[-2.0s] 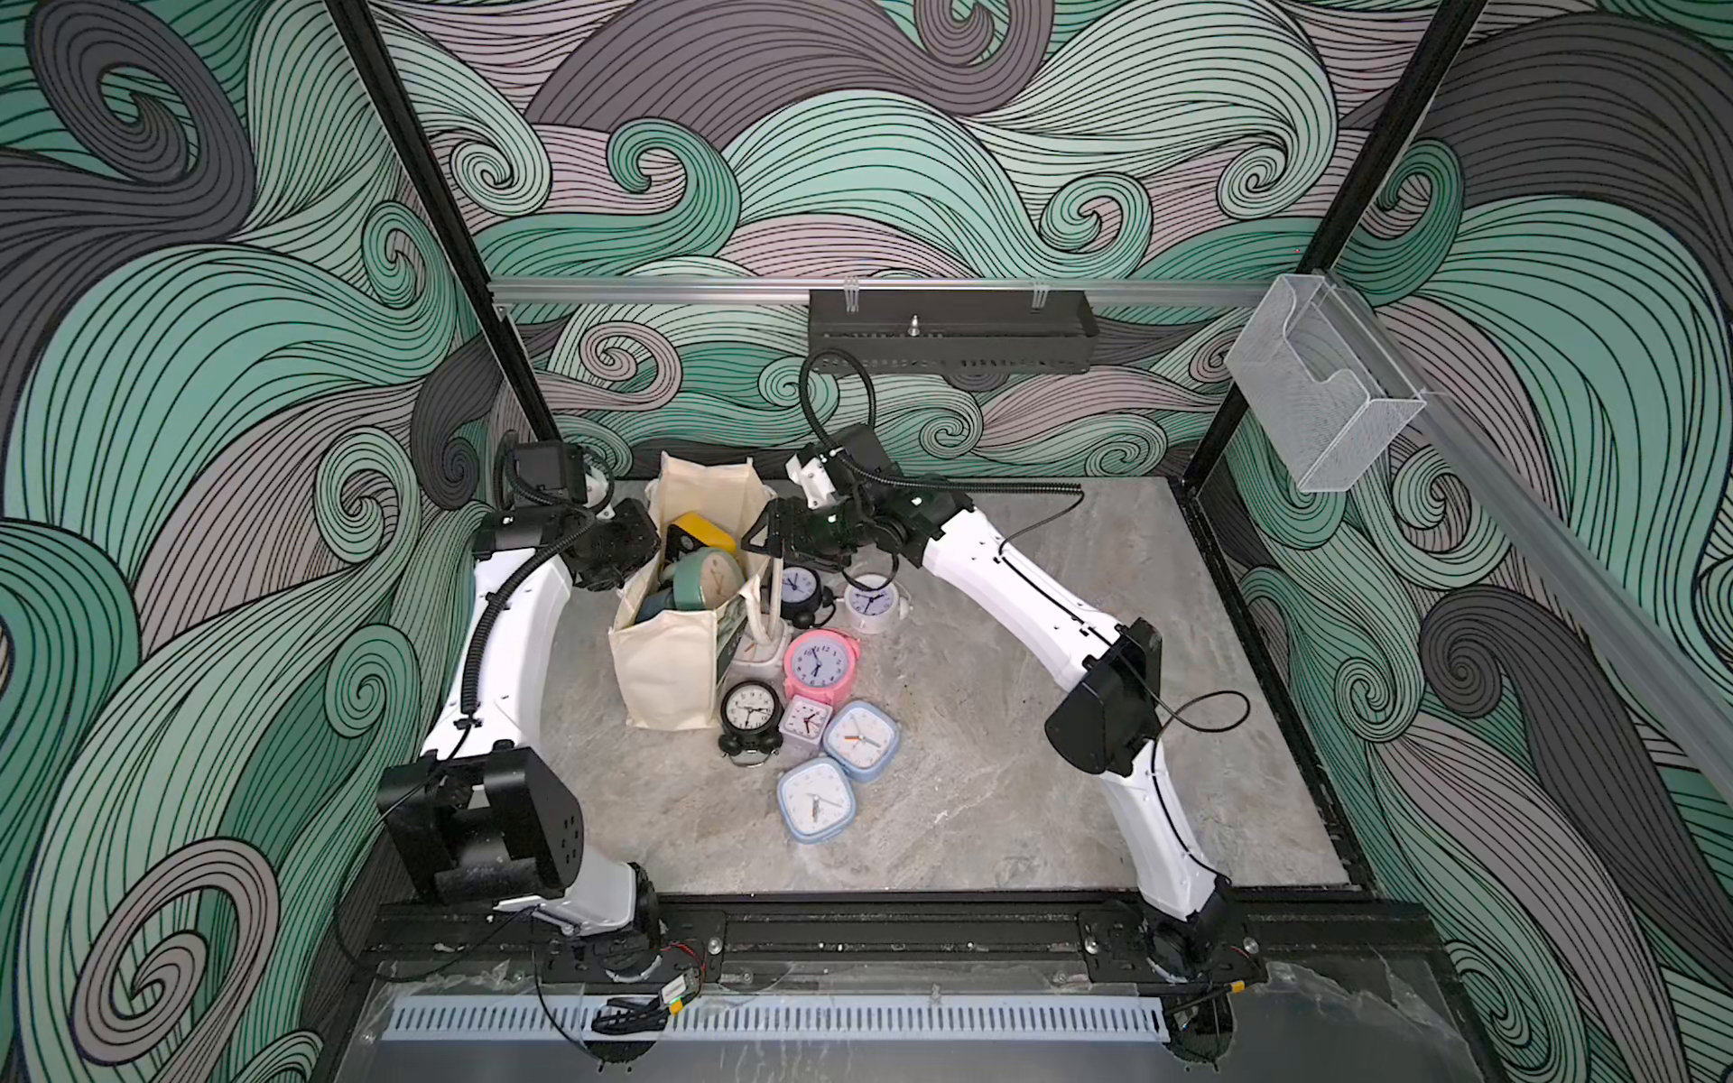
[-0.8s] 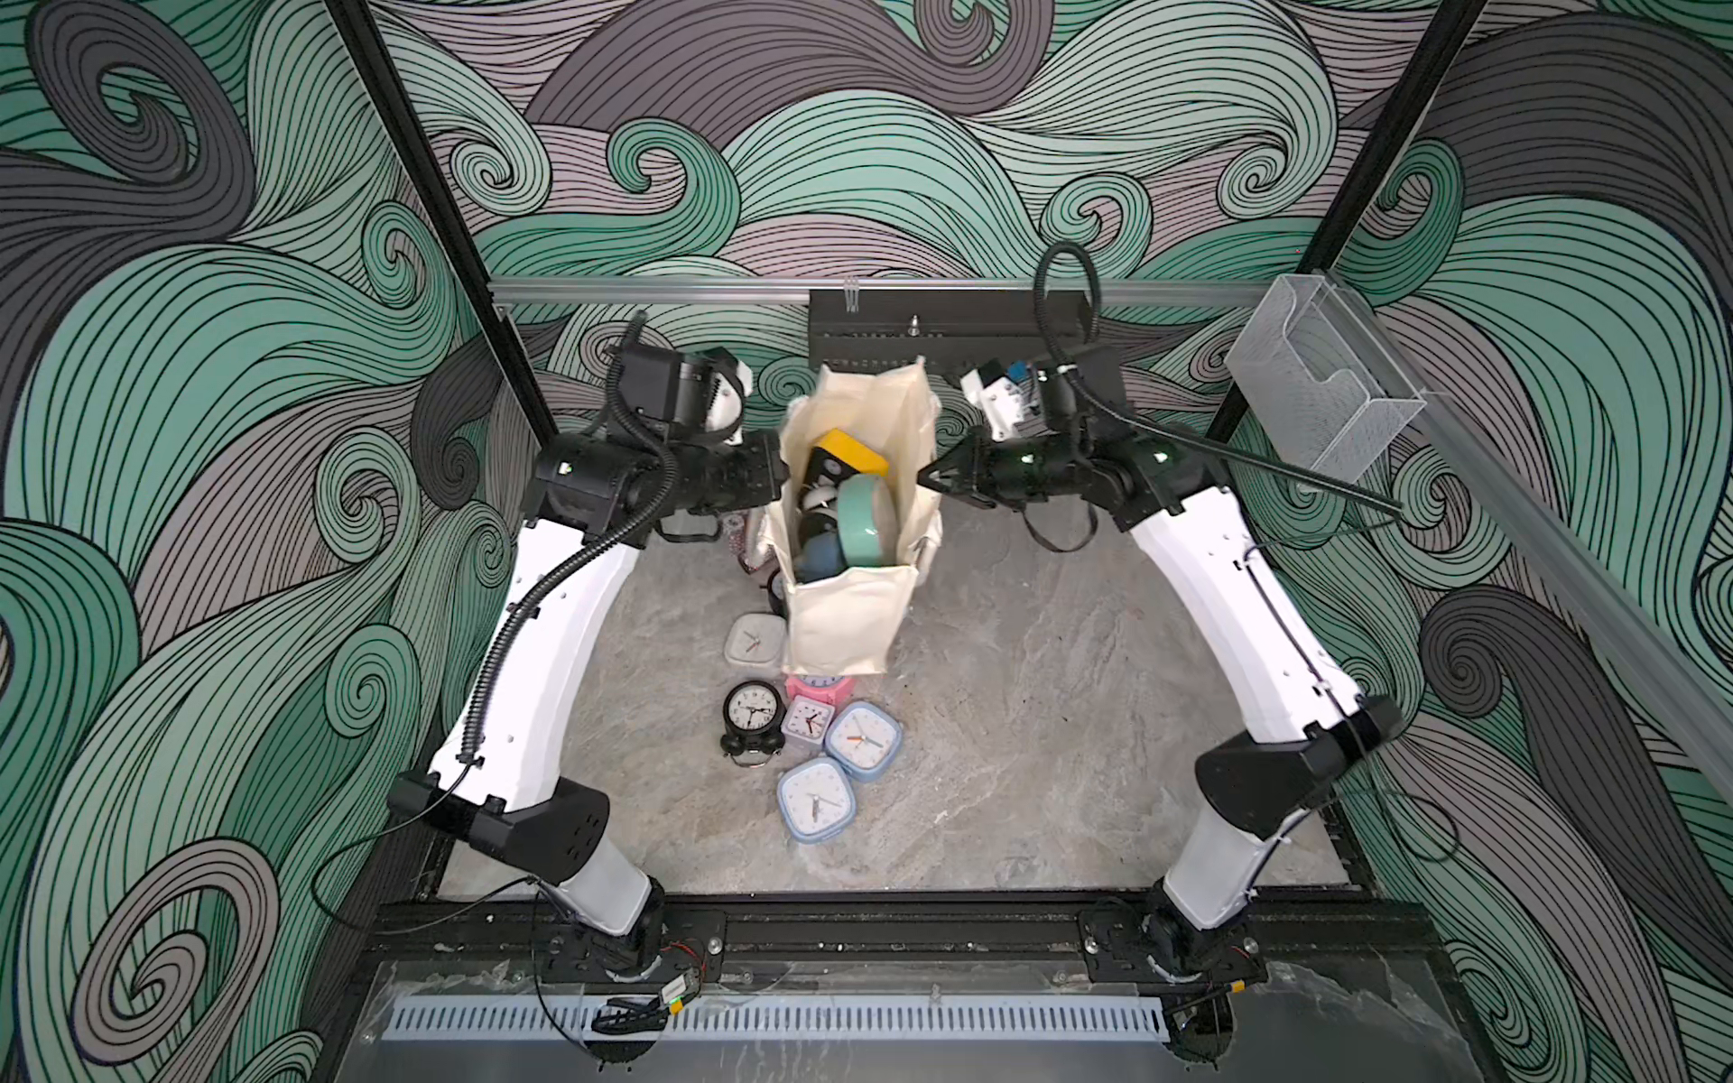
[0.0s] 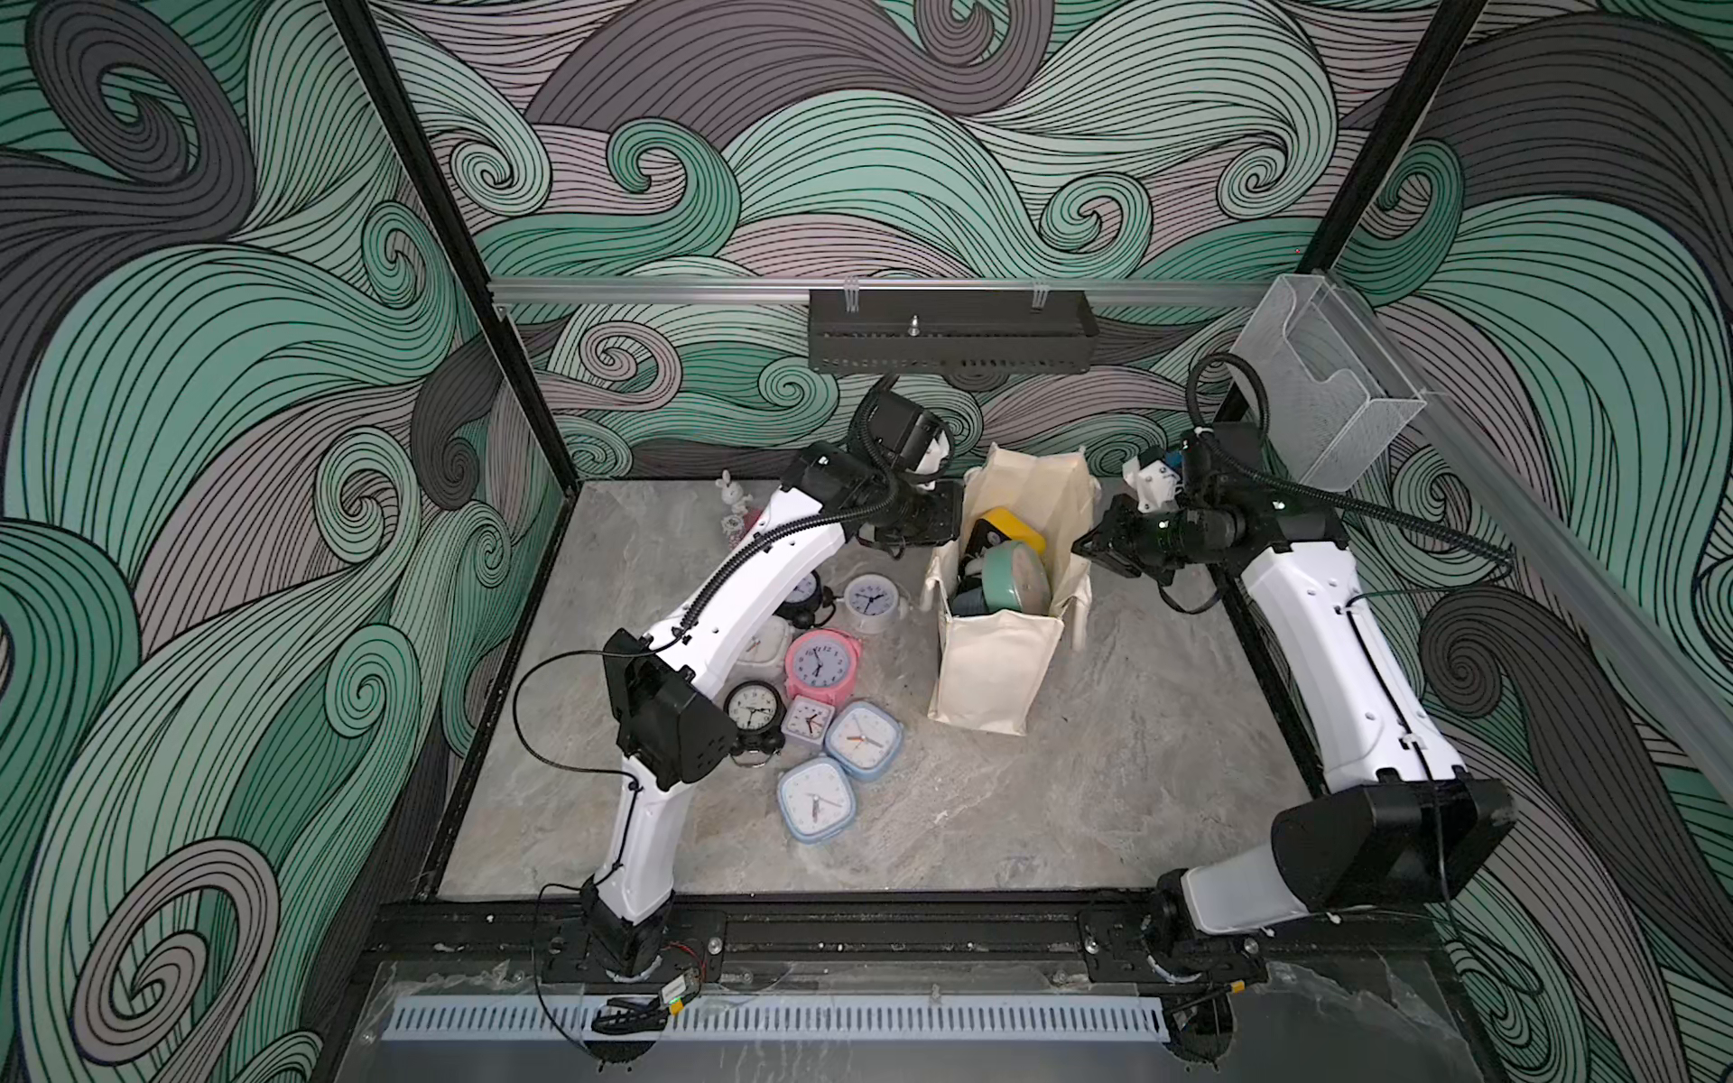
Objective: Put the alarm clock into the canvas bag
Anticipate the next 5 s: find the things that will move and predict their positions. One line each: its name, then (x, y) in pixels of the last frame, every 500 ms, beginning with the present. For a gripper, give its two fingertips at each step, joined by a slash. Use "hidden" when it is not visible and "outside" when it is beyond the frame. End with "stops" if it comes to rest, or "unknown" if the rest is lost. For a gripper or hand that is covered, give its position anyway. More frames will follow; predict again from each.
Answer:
black twin-bell alarm clock: (750, 717) (750, 717) (750, 717) (750, 717) (750, 717) (750, 717) (750, 717) (750, 717) (763, 668) (792, 577) (841, 506)
robot's left gripper: (959, 531)/(961, 531) (967, 561)/(969, 560) (968, 560)/(970, 560) (916, 513)/(988, 520) (722, 626)/(797, 626) (719, 710)/(789, 706) (721, 716)/(787, 706) (724, 718)/(782, 704) (722, 711)/(777, 696) (755, 580)/(799, 544) (824, 528)/(851, 478)
robot's right gripper: (1076, 547)/(1078, 548) (1086, 555)/(1088, 556) (1075, 554)/(1078, 556) (1069, 524)/(1104, 553) (1052, 515)/(1109, 542) (955, 629)/(1014, 617) (935, 656)/(990, 633) (938, 642)/(994, 616) (940, 637)/(998, 612) (934, 600)/(997, 574) (888, 566)/(941, 550)

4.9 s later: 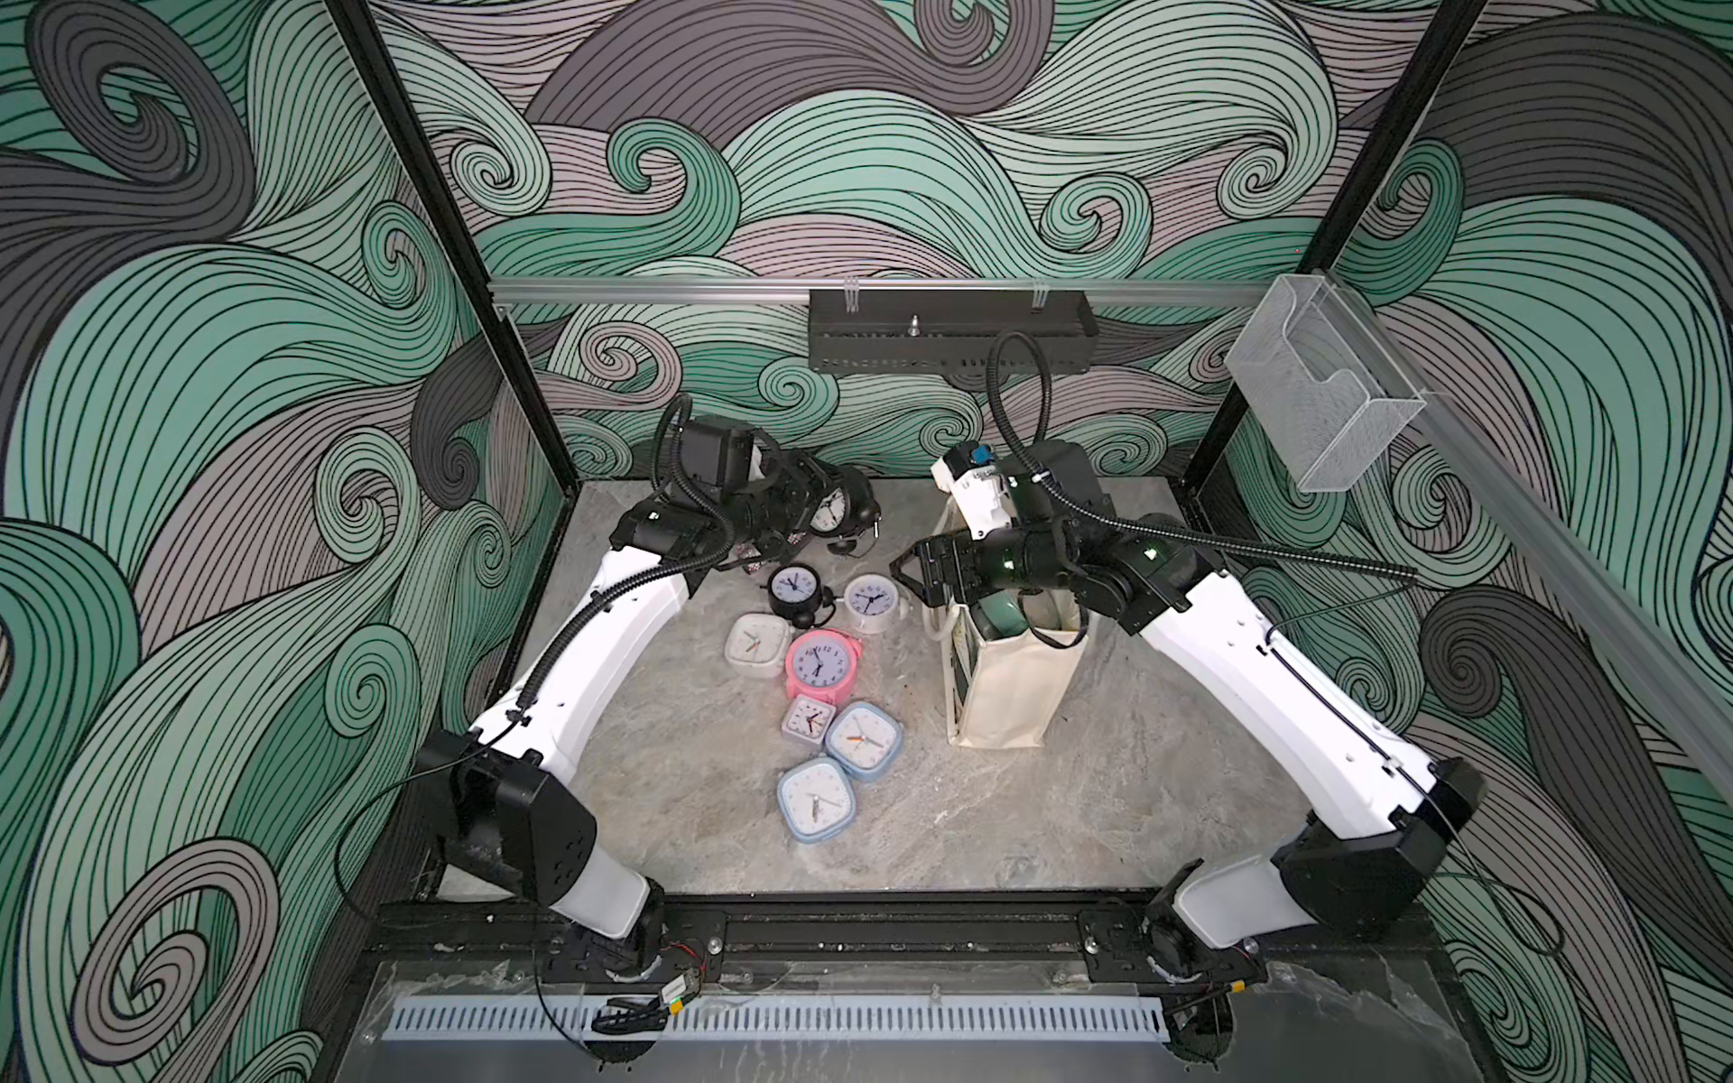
black twin-bell alarm clock: (839, 506) (850, 504) (851, 504) (856, 504) (888, 495) (1014, 478) (1043, 540) (1043, 543) (1025, 546) (1001, 560) (1003, 577)
robot's left gripper: (819, 526)/(847, 477) (832, 526)/(857, 474) (833, 526)/(858, 474) (837, 526)/(863, 475) (837, 522)/(870, 464) (811, 544)/(866, 518) (785, 622)/(844, 609) (782, 622)/(842, 611) (770, 625)/(832, 615) stops
robot's right gripper: (893, 570)/(948, 552) (873, 548)/(898, 542) (874, 540)/(886, 538) (878, 538)/(882, 538) (897, 531)/(899, 531) (1039, 522)/(1042, 522) (1067, 569)/(1070, 569) (1051, 564)/(1054, 564) (1032, 560)/(1035, 560) (1011, 584)/(1013, 583) (1021, 614)/(1026, 614)

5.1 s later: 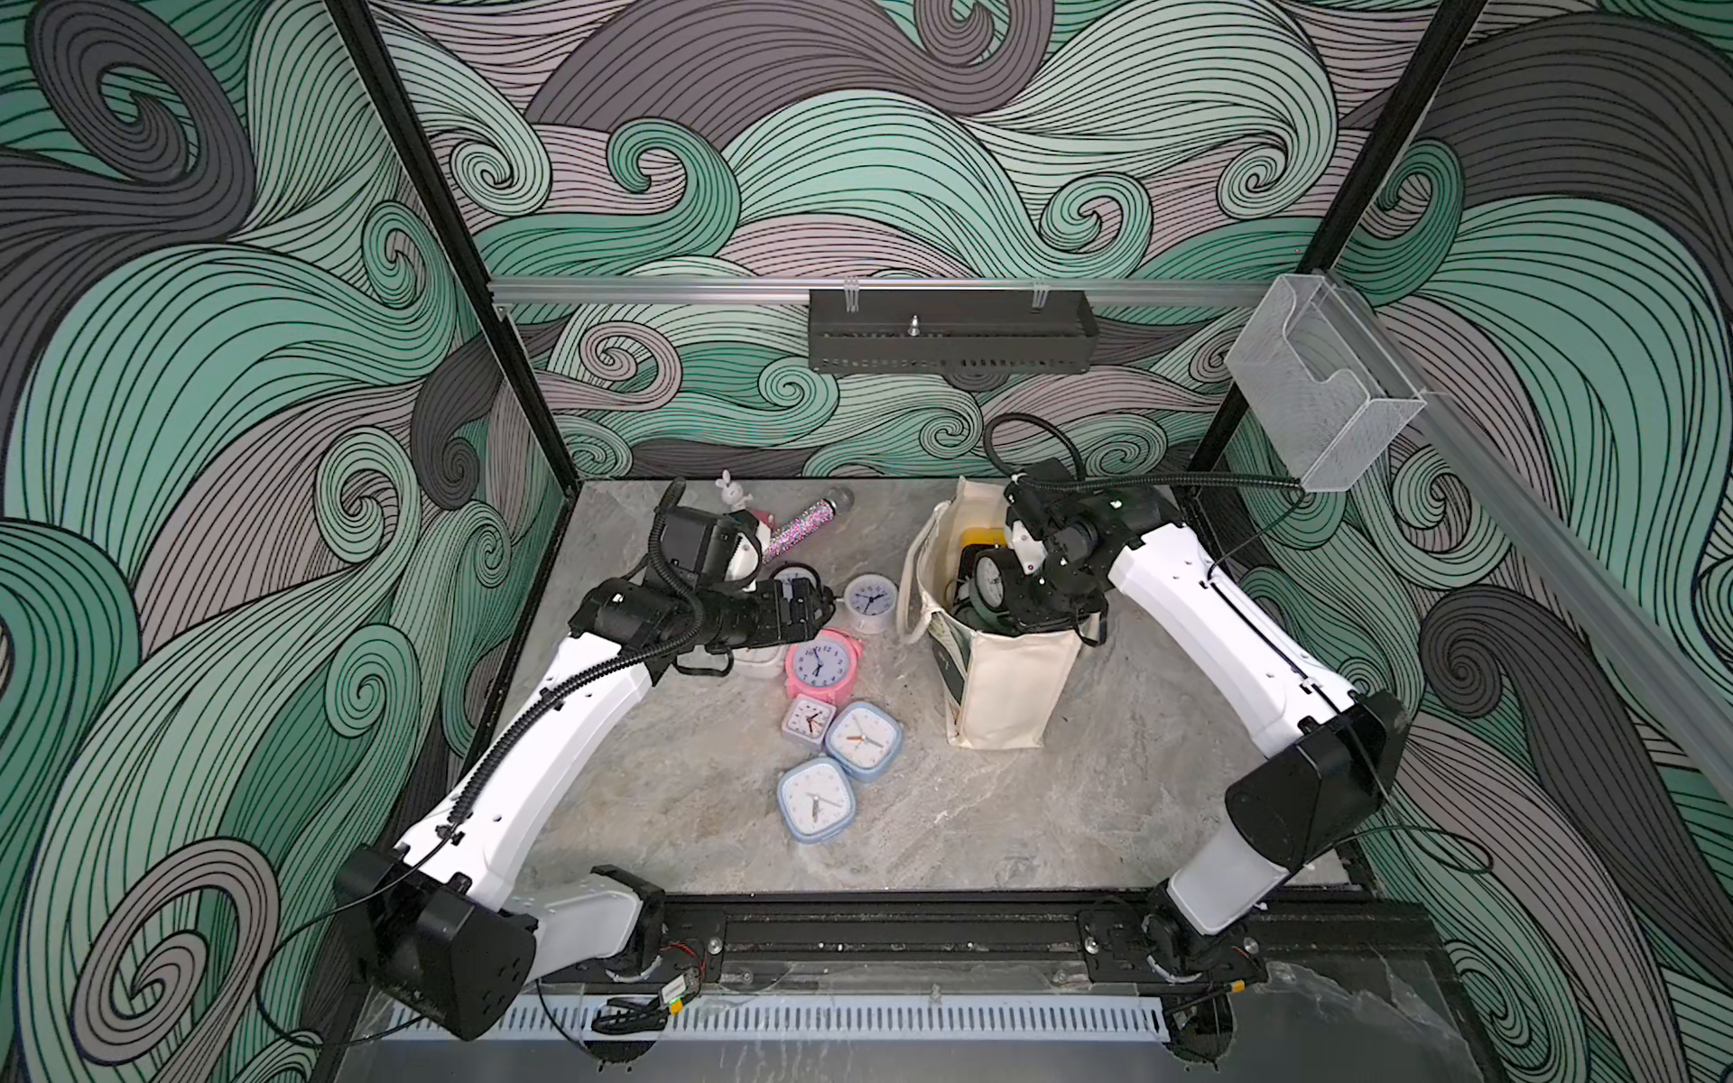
black twin-bell alarm clock: (1005, 582) (1041, 582) (1055, 582) (1059, 582) (1059, 582) hidden hidden hidden hidden hidden hidden
robot's left gripper: (765, 624)/(828, 613) (758, 630)/(821, 616) (754, 635)/(817, 621) (734, 650)/(796, 626) (734, 711)/(790, 673) (739, 682)/(781, 633) (720, 637)/(780, 623) (725, 644)/(783, 638) (726, 644)/(784, 644) (739, 645)/(796, 648) (755, 644)/(811, 648)
robot's right gripper: (1019, 624)/(1041, 620) (1010, 590)/(1061, 581) (1013, 599)/(1061, 596) (978, 566)/(1035, 570) (978, 565)/(1047, 563) (960, 589)/(1026, 581) (951, 595)/(1016, 585) (926, 628)/(986, 609) (897, 660)/(954, 632) stops

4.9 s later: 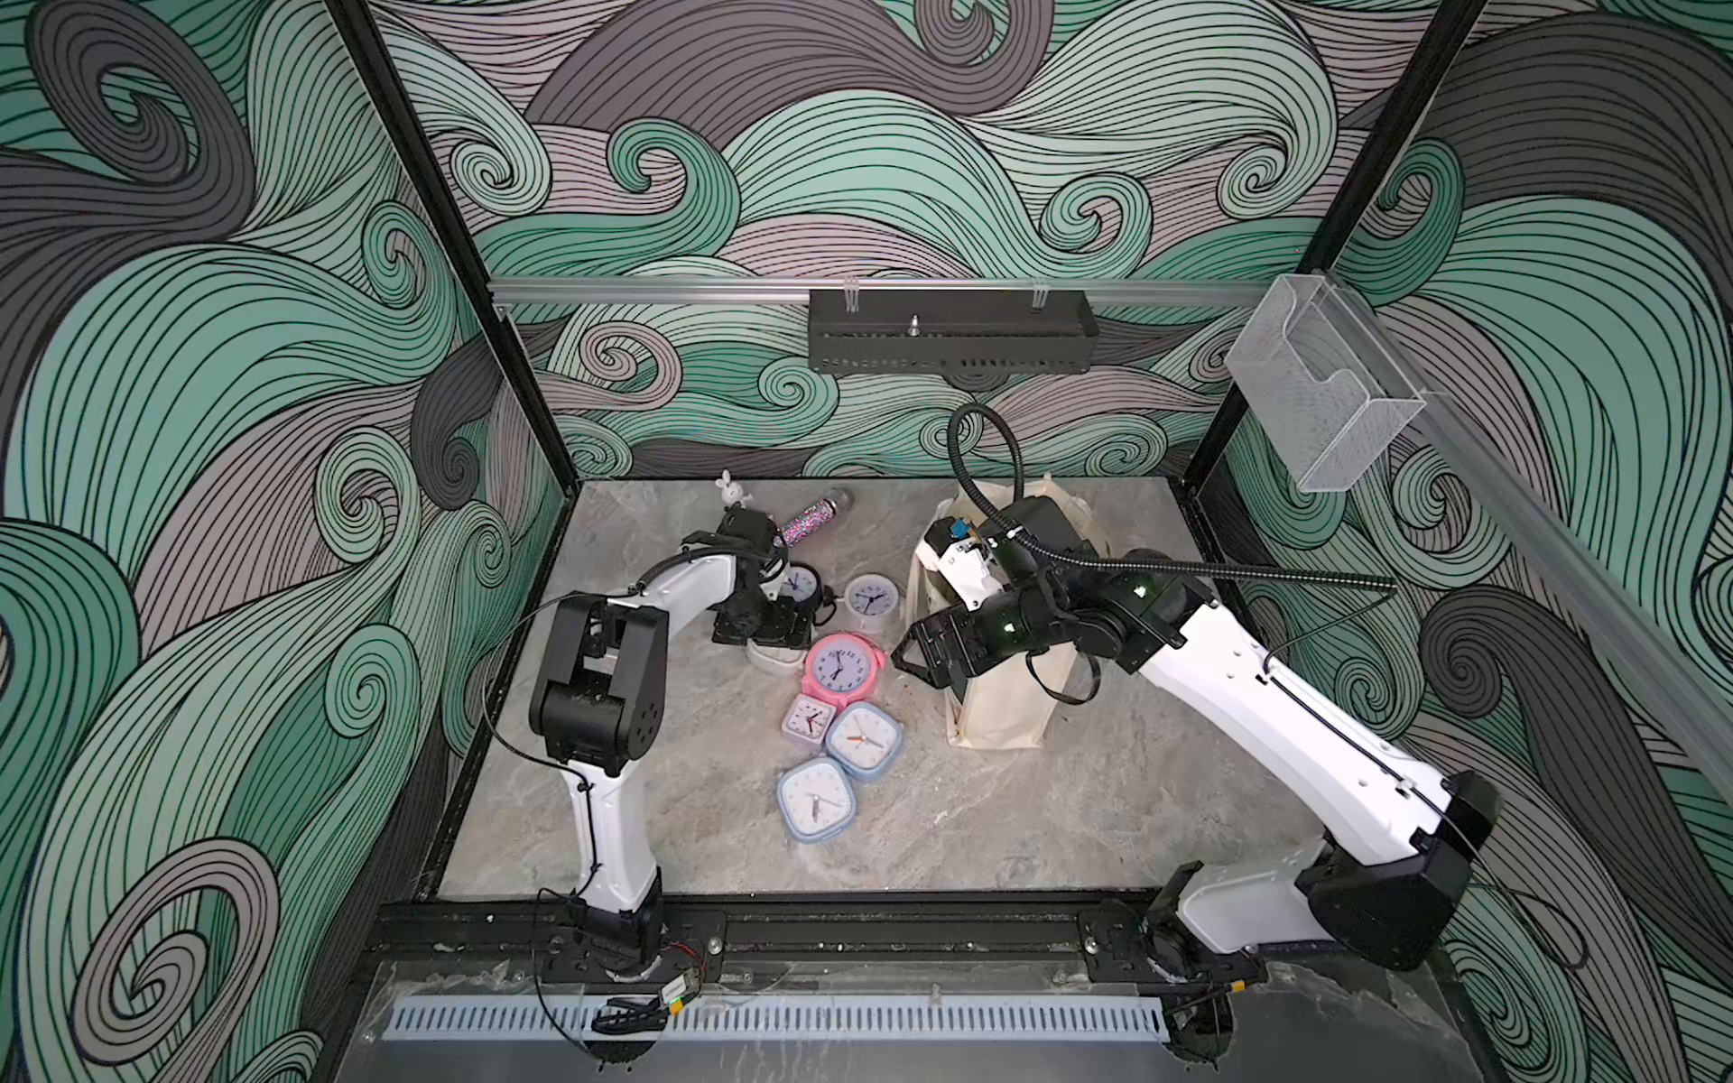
white square alarm clock: (777, 639) (793, 642) (796, 640) (799, 638) (802, 636) (816, 627) (826, 620) (827, 619) (830, 618) (835, 615) (842, 605)
robot's left gripper: (752, 643)/(808, 648) (766, 645)/(811, 641) (766, 670)/(808, 649) (769, 669)/(798, 636) (776, 661)/(799, 630) (793, 649)/(809, 619) (803, 641)/(815, 615) (804, 637)/(814, 617) (802, 647)/(819, 614) (821, 646)/(835, 614) (829, 627)/(836, 607)

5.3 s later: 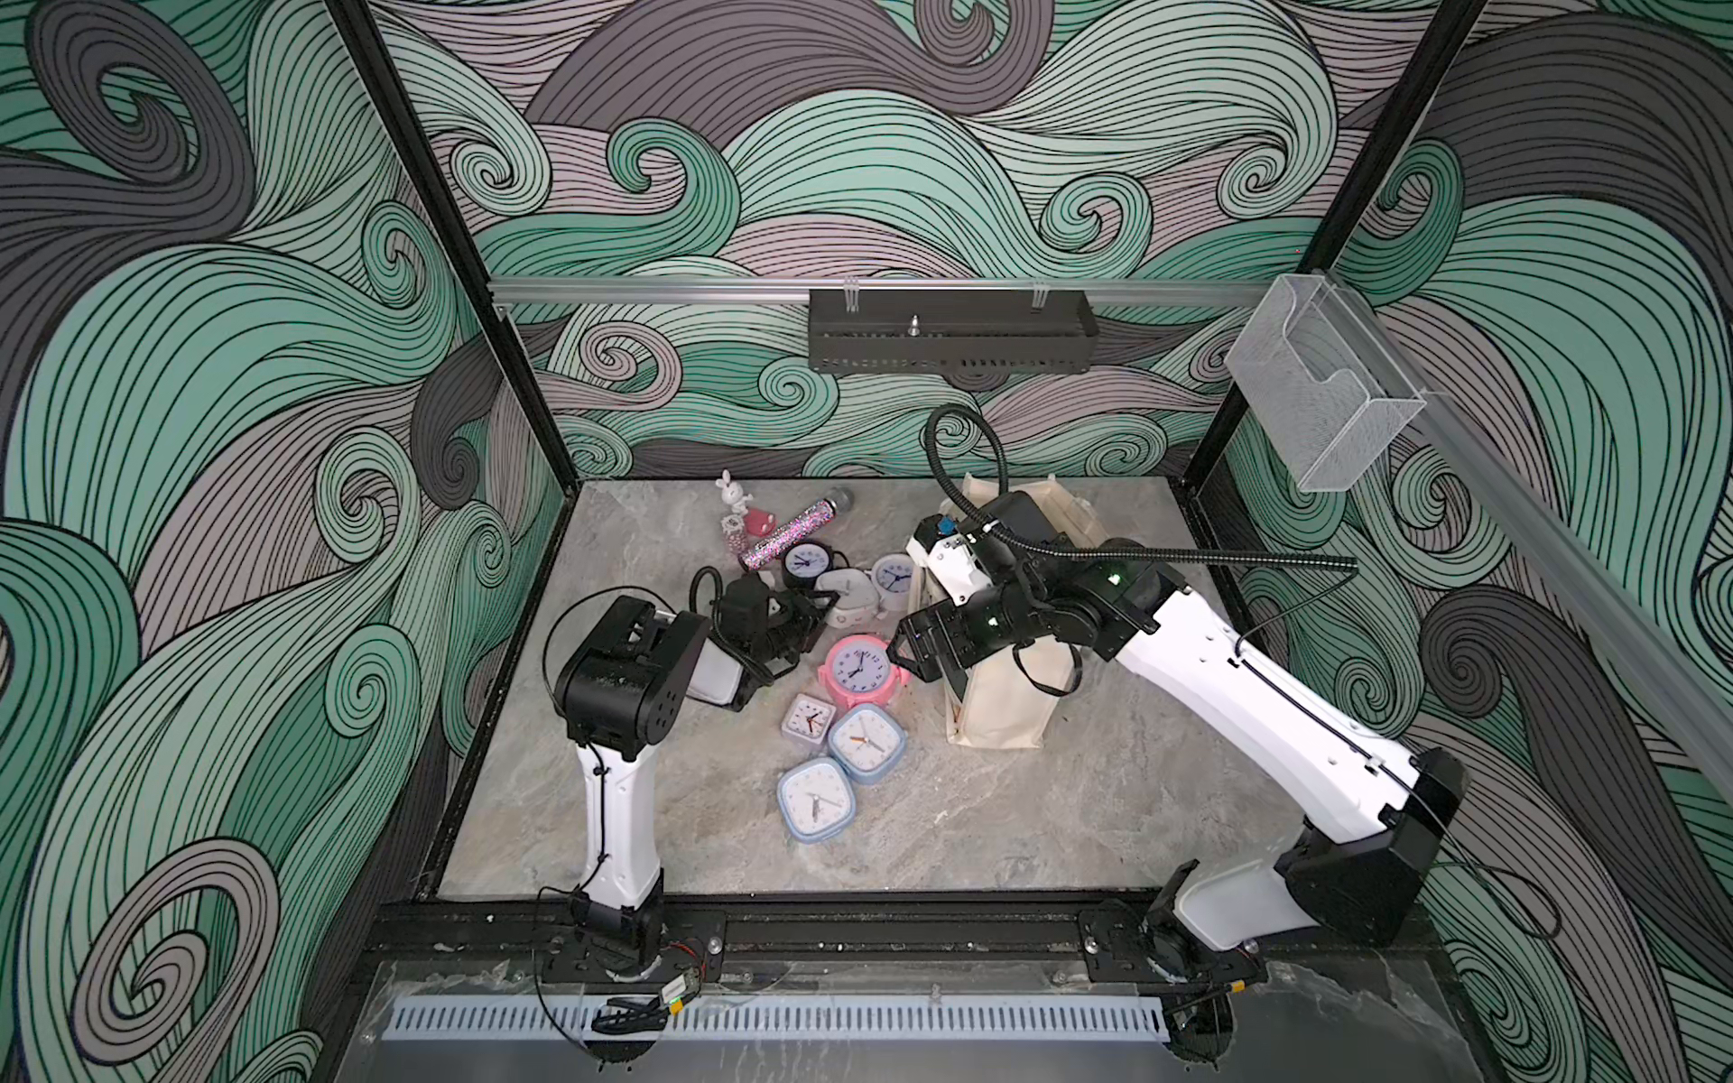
white square alarm clock: (845, 598) (817, 561) (794, 524) (838, 500) (862, 491) (872, 488) (875, 487) (914, 482) (953, 498) (975, 528) (992, 550)
robot's left gripper: (831, 615)/(839, 599) (819, 601)/(829, 584) (770, 538)/(784, 525) (816, 518)/(822, 505) (842, 509)/(845, 495) (849, 505)/(851, 492) (854, 504)/(857, 490) (856, 521)/(864, 484) (818, 574)/(851, 553) (809, 612)/(847, 592) (804, 615)/(845, 595)
robot's right gripper: (891, 654)/(951, 626) (898, 636)/(961, 607) (870, 575)/(932, 552) (887, 519)/(936, 524) (875, 498)/(905, 515) (881, 491)/(901, 508) (891, 482)/(903, 497) (904, 481)/(915, 495) (1045, 524)/(1062, 539) (1007, 545)/(1030, 557) (997, 530)/(1026, 551)

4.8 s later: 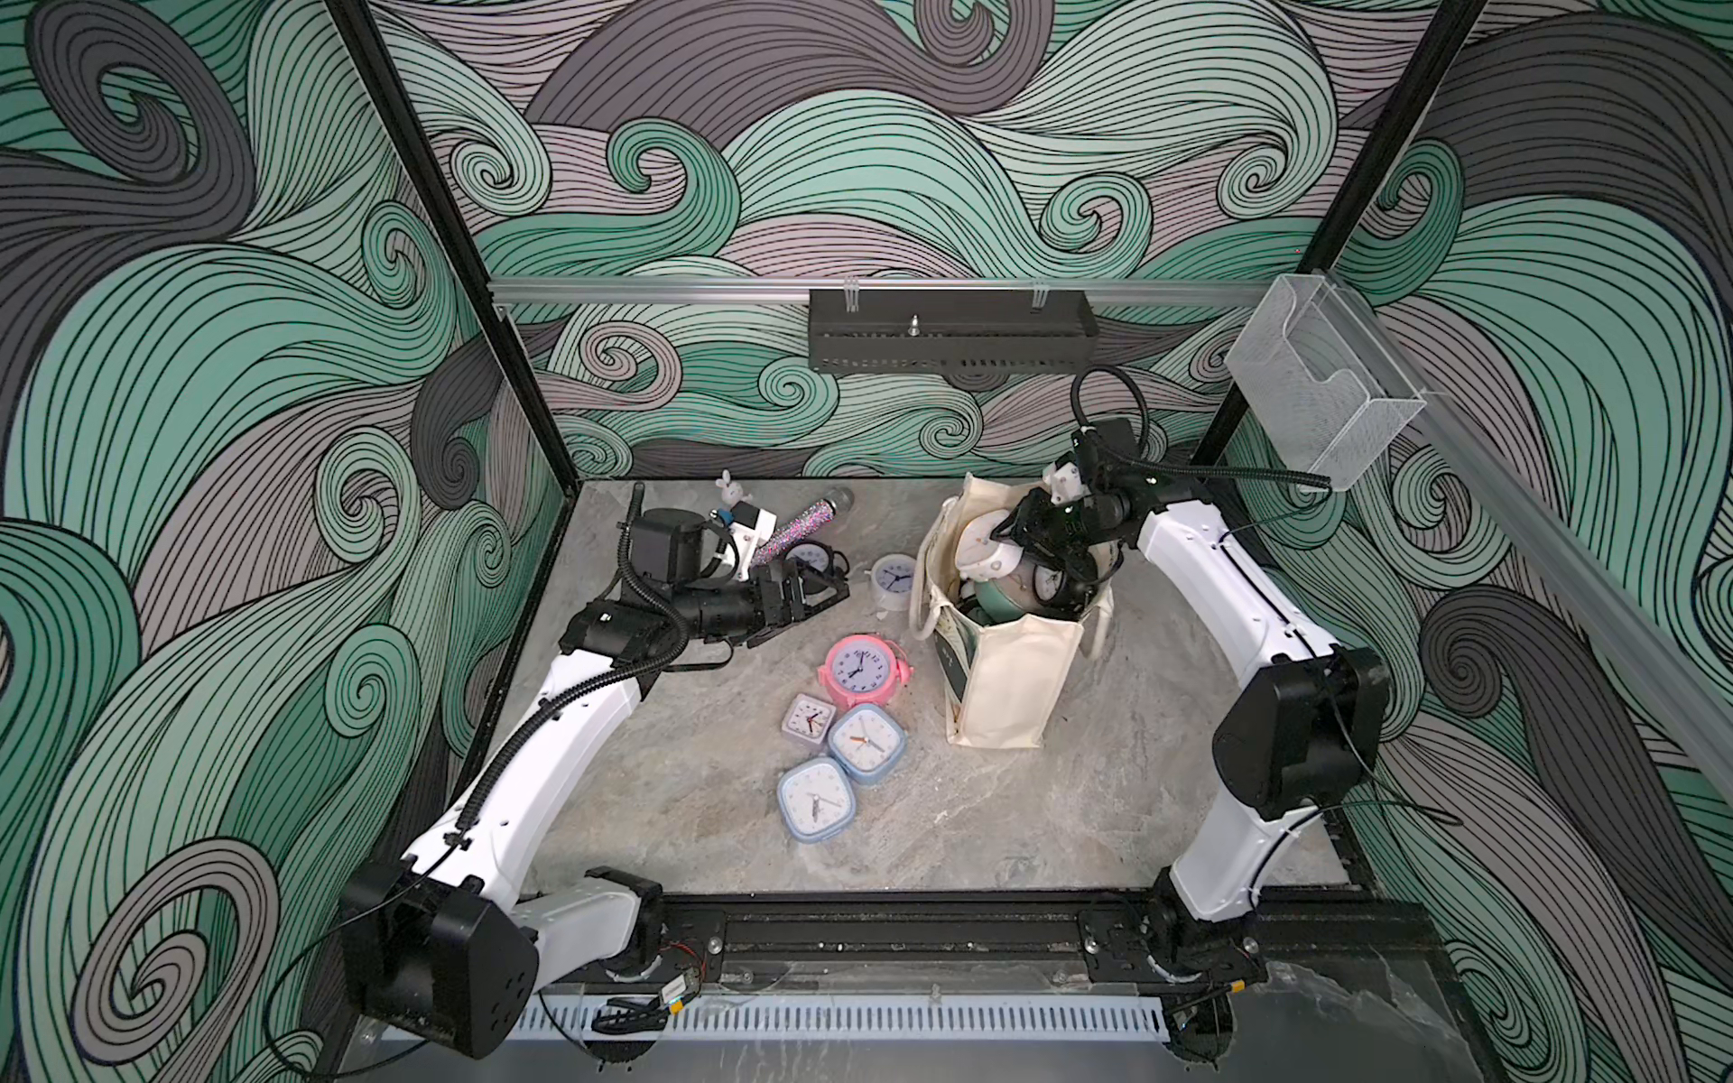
light blue square alarm clock: (815, 796) (815, 796) (815, 796) (815, 796) (815, 796) (810, 790) (796, 774) (750, 734) (707, 717) (709, 703) (709, 701)
robot's left gripper: (808, 612)/(847, 592) (794, 628)/(839, 605) (779, 665)/(830, 642) (768, 700)/(823, 676) (765, 793)/(831, 778) (783, 823)/(854, 817) (766, 811)/(836, 801) (723, 773)/(789, 748) (680, 761)/(742, 727) (680, 714)/(743, 682) (677, 721)/(737, 686)
robot's right gripper: (996, 536)/(1017, 550) (999, 518)/(1046, 544) (993, 547)/(1032, 559) (980, 564)/(1019, 576) (1000, 544)/(1063, 558) (998, 582)/(1061, 586) (943, 662)/(1007, 638) (930, 664)/(995, 639) (925, 667)/(989, 641) stops

